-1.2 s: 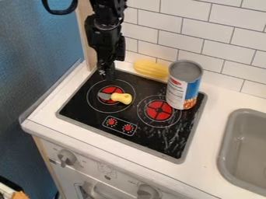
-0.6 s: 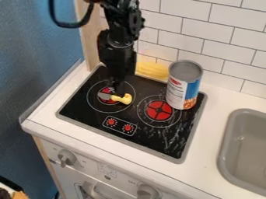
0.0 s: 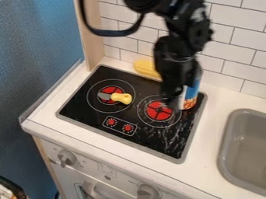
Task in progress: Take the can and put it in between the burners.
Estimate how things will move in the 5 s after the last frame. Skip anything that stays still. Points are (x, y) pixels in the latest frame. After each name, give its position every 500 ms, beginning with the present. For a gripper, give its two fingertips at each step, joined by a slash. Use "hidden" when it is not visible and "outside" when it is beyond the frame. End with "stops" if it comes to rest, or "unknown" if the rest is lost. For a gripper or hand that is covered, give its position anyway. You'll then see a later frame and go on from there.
blue and white tin can: (184, 85) (183, 85) (181, 84) (180, 83) (167, 83) (153, 88) (140, 96) (135, 96) (129, 96) (125, 96) (125, 96)
toy knife with yellow handle: (116, 98) (116, 98) (116, 98) (116, 98) (116, 98) (116, 98) (115, 97) (112, 95) (109, 94) (107, 92) (107, 92)
black robot gripper: (168, 110)/(174, 108) (205, 110)/(210, 109) (206, 103)/(207, 101) (207, 97)/(205, 93) (192, 95)/(189, 92) (178, 99)/(174, 95) (164, 106)/(160, 102) (159, 100)/(156, 96) (154, 94)/(152, 91) (152, 85)/(151, 82) (160, 64)/(160, 61)

